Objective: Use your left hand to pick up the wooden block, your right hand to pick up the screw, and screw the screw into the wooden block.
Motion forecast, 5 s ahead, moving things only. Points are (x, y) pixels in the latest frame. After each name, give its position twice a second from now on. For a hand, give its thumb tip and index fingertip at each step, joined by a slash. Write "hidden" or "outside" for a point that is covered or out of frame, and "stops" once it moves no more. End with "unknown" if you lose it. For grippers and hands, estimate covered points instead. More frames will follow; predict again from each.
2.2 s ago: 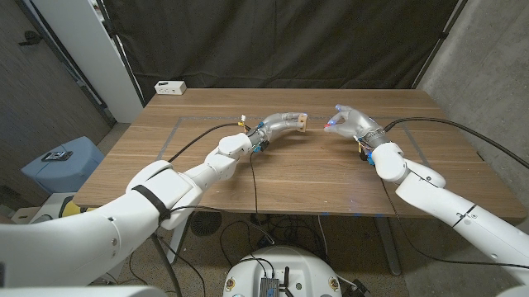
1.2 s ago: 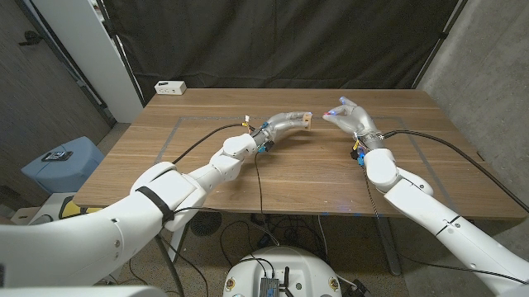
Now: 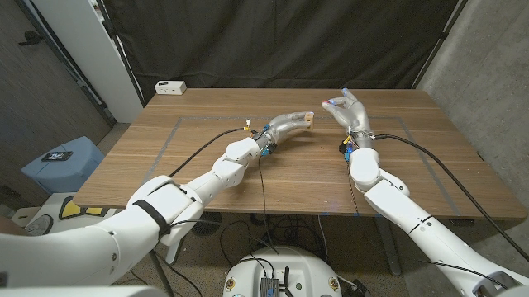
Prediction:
red screw: (325, 103) (325, 101) (326, 99) (325, 97) (322, 96) (317, 96) (315, 97) (313, 98) (315, 100) (317, 102) (317, 104)
right hand: (322, 105)/(329, 101) (322, 102)/(329, 100) (323, 100)/(330, 97) (322, 98)/(330, 95) (319, 97)/(326, 95) (315, 97)/(321, 95) (312, 98)/(319, 96) (310, 99)/(317, 97) (312, 102)/(319, 98) (314, 104)/(321, 100) (314, 106)/(321, 102)

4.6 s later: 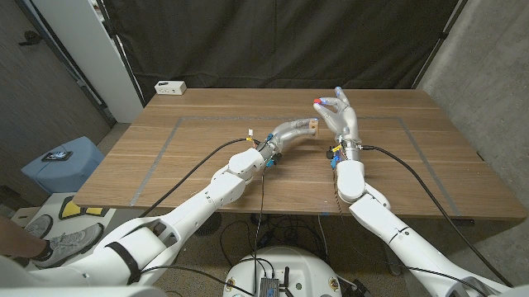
red screw: (317, 102) (316, 104) (315, 107) (314, 109) (314, 110) (314, 112) (315, 113) stops
right hand: (315, 105)/(322, 101) (314, 107)/(321, 103) (313, 109)/(320, 105) (312, 111)/(319, 107) (312, 113)/(319, 109) (313, 114)/(319, 110) (313, 116)/(320, 112) stops

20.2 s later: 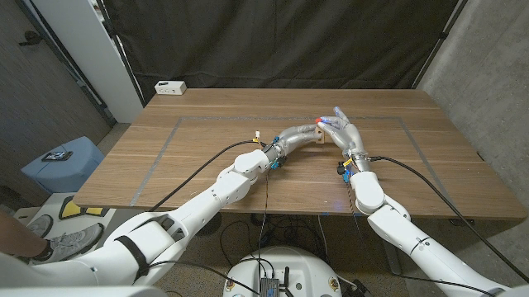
wooden block with holes: (320, 134) (320, 134) (320, 134) (320, 134) (318, 134) (316, 131) (314, 129) stops
left hand: (318, 136)/(319, 127) (318, 136)/(319, 127) (318, 136)/(319, 127) (319, 135)/(319, 126) (317, 134)/(317, 125) (315, 132)/(315, 123) (313, 130)/(313, 121) stops
right hand: (319, 124)/(322, 120) (319, 124)/(322, 120) (319, 123)/(322, 117) (319, 122)/(322, 115) (321, 121)/(324, 113) (321, 120)/(325, 111) (321, 119)/(326, 110) (321, 117)/(326, 107) (321, 115)/(326, 104) stops

